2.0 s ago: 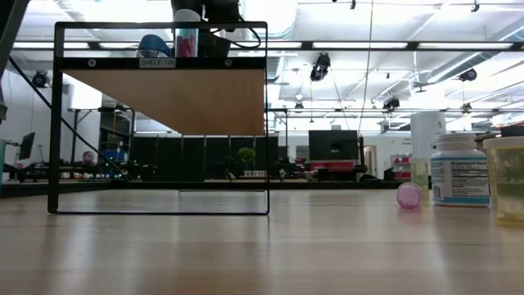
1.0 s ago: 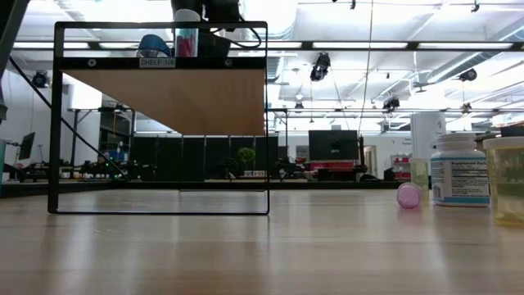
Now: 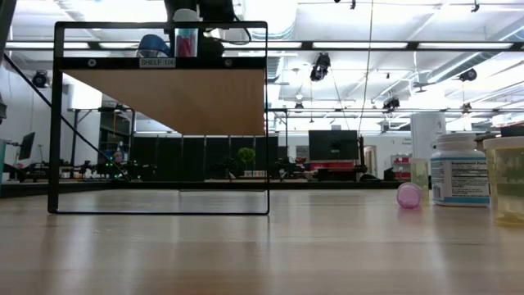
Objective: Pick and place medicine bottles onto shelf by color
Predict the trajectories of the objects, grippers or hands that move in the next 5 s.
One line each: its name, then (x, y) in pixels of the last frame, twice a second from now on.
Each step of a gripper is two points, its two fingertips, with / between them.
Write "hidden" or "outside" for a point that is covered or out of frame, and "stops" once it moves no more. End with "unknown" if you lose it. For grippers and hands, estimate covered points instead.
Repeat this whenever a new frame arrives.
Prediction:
robot's left gripper: (187, 101)/(199, 99) (188, 115)/(196, 114) (202, 68)/(208, 64) outside outside outside outside outside outside outside outside
robot's right gripper: outside outside outside outside outside outside outside outside outside outside (282, 24)/(295, 35)

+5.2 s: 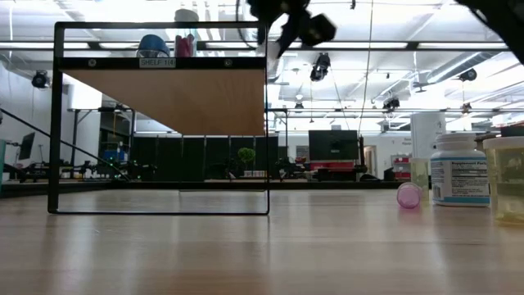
translucent white medicine bottle: (269, 59) hidden hidden (316, 175) (335, 184) (347, 190) (337, 190) (326, 191) (321, 173) (326, 71) hidden
robot's right gripper: (265, 48)/(277, 56) (255, 65)/(267, 73) (244, 67)/(264, 80) (286, 43)/(303, 56) (333, 70)/(338, 86) (371, 184)/(373, 183) (344, 179)/(352, 181) (312, 164)/(341, 174) (328, 198)/(342, 199) (297, 27)/(303, 40) outside

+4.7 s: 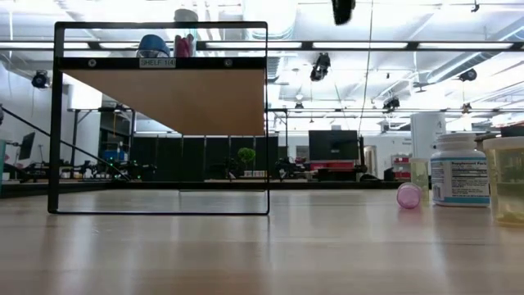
robot's left gripper: outside outside outside outside outside (197, 69)/(200, 65) (194, 56)/(191, 51) (205, 82)/(201, 78) (205, 97)/(201, 93) (205, 100)/(201, 96) (206, 92)/(201, 86)
robot's right gripper: outside outside outside outside outside outside/(265, 13) (247, 0)/(260, 28) (247, 9)/(260, 35) (249, 18)/(263, 43) stops

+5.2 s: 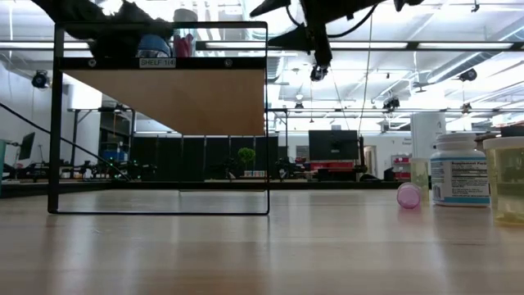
small yellow pill vial: (420, 182) (420, 182) (420, 182) (420, 182) (412, 174) (380, 134) (278, 18) (271, 56) hidden hidden hidden
robot's left gripper: (203, 73)/(198, 67) outside outside outside outside outside outside outside stops
robot's right gripper: (251, 14)/(265, 39) (357, 47)/(382, 55) (391, 118)/(416, 117) (414, 162)/(439, 159) (406, 167)/(421, 167) (374, 124)/(384, 126) (277, 8)/(286, 18) (266, 52)/(275, 57) (245, 72)/(254, 76) (242, 77)/(256, 84) (234, 65)/(253, 76)

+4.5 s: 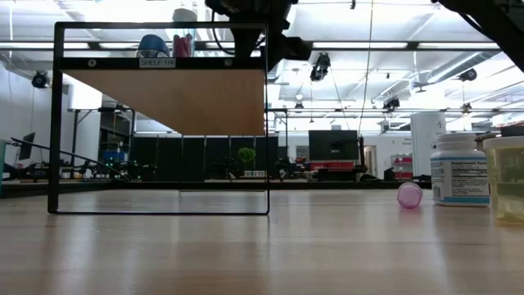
robot's left gripper: outside outside outside outside outside outside outside outside outside/(22, 130) outside/(26, 156) outside/(14, 158)
robot's right gripper: (242, 77)/(256, 84) (234, 65)/(253, 76) outside outside outside outside outside stops

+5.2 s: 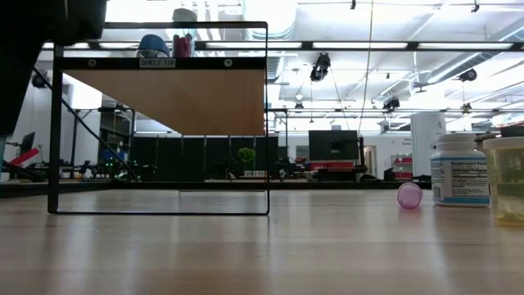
teal pill vial: (0, 159) hidden hidden hidden (203, 27) hidden hidden hidden hidden hidden hidden
robot's left gripper: outside/(14, 147) outside outside outside (198, 36)/(204, 32) (183, 73)/(188, 71) (176, 82)/(183, 80) (182, 85)/(190, 84) (182, 86)/(190, 85) (174, 84)/(190, 82) (221, 22)/(236, 8)
robot's right gripper: outside outside outside outside outside outside outside/(339, 3) stops

